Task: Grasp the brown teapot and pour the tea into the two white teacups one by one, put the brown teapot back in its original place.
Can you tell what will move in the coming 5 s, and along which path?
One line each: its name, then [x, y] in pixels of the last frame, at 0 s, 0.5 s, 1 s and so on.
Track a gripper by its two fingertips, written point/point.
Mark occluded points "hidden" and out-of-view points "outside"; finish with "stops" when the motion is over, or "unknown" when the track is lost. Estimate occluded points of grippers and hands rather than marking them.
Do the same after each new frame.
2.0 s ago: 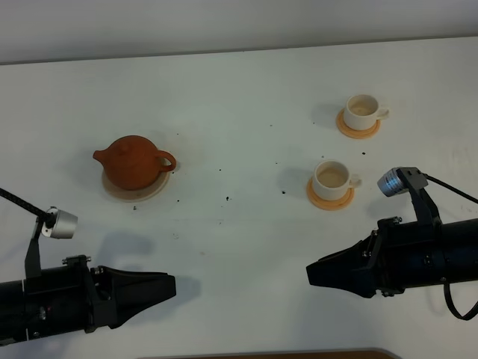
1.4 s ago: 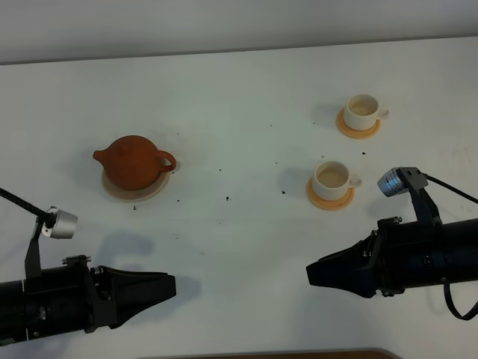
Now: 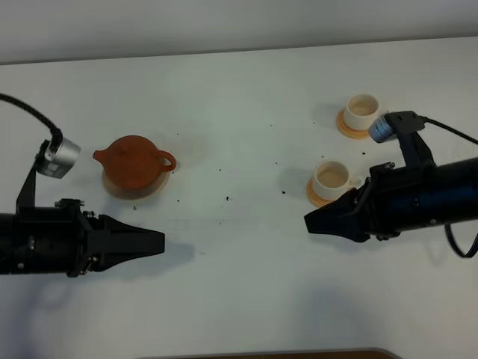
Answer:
left gripper: [164, 249]/[164, 236] [131, 246]/[132, 233] [104, 253]/[105, 239] [99, 252]/[100, 238] [94, 232]/[95, 218] [91, 212]/[93, 198] [126, 196]/[130, 183] [137, 177]/[142, 165] [135, 158]/[143, 149] [133, 162]/[145, 156] [129, 142]/[144, 141]
right gripper: [308, 230]/[305, 218] [372, 227]/[367, 213] [426, 233]/[420, 218] outside outside outside outside outside outside outside outside

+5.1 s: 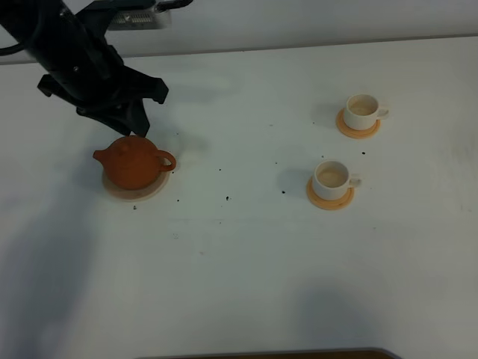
left gripper: [128, 135]/[143, 136] [165, 131]/[181, 133] [177, 142]/[192, 144] [169, 144]/[184, 145] [170, 152]/[184, 154] [171, 165]/[185, 167] [173, 166]/[187, 168] [179, 169]/[194, 171] [174, 170]/[188, 172] [168, 170]/[182, 172] [166, 180]/[181, 183]

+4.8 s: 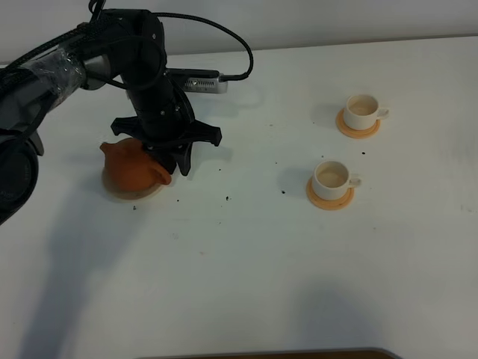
brown teapot: [133, 165] [138, 168] [141, 172] stops
beige round saucer: [136, 174] [140, 174] [144, 175] stops
left gripper: [171, 174]/[185, 176] [156, 195]/[171, 197] [140, 209]/[155, 211] [132, 218]/[147, 221] [133, 207]/[148, 210] [117, 195]/[138, 198] [99, 183]/[126, 187] [87, 178]/[118, 183] [94, 191]/[123, 196] [93, 198]/[119, 205] [93, 198]/[119, 206]

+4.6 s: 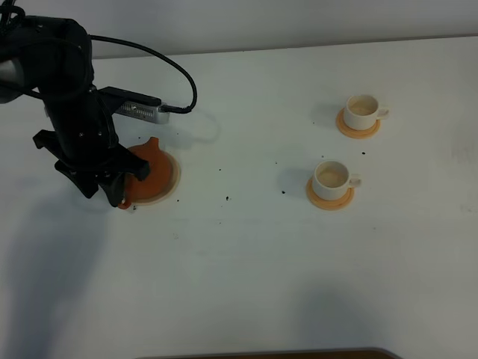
brown teapot: [143, 173] [143, 173] [143, 173] [143, 173] [143, 173] [143, 173] [143, 173] [143, 173] [143, 174] [140, 156] [150, 157]
left gripper: [89, 198]/[115, 206] [94, 198]/[120, 205] [100, 197]/[125, 204] [105, 192]/[128, 199] [108, 193]/[128, 198] [111, 194]/[125, 198] [113, 196]/[125, 200] [116, 198]/[124, 200] [114, 197]/[122, 200] [109, 176]/[117, 180] [116, 171]/[123, 177]

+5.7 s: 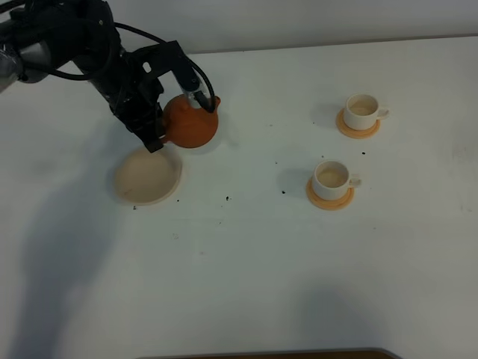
brown teapot: [189, 122] [245, 99] [285, 98] [300, 95] [307, 85] [319, 80] [322, 78] [324, 76] [326, 76] [330, 76] [334, 74]
left gripper: [159, 135]/[165, 139] [215, 107]/[220, 111] [256, 103]/[260, 108] [271, 96]/[274, 101] [278, 83]/[281, 88] [289, 75]/[291, 80] [292, 71]/[294, 77] [294, 68]/[296, 73] [298, 65]/[299, 71] [304, 62]/[303, 68] [310, 57]/[309, 63]

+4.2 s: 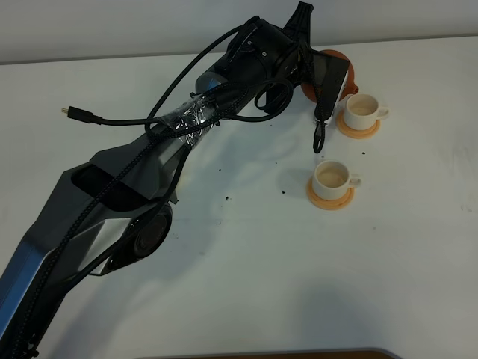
brown teapot: [328, 77] [332, 75] [335, 73] [339, 71] [342, 65] [346, 60] [349, 57] [352, 55] [356, 53] stops
left gripper: [300, 64]/[300, 70] [306, 60]/[306, 66] [313, 56]/[311, 61] [318, 51]/[316, 56] [323, 45]/[319, 49] [328, 39]/[324, 43] [331, 35]/[327, 39] [336, 33]/[331, 37] [340, 30]/[335, 34] stops

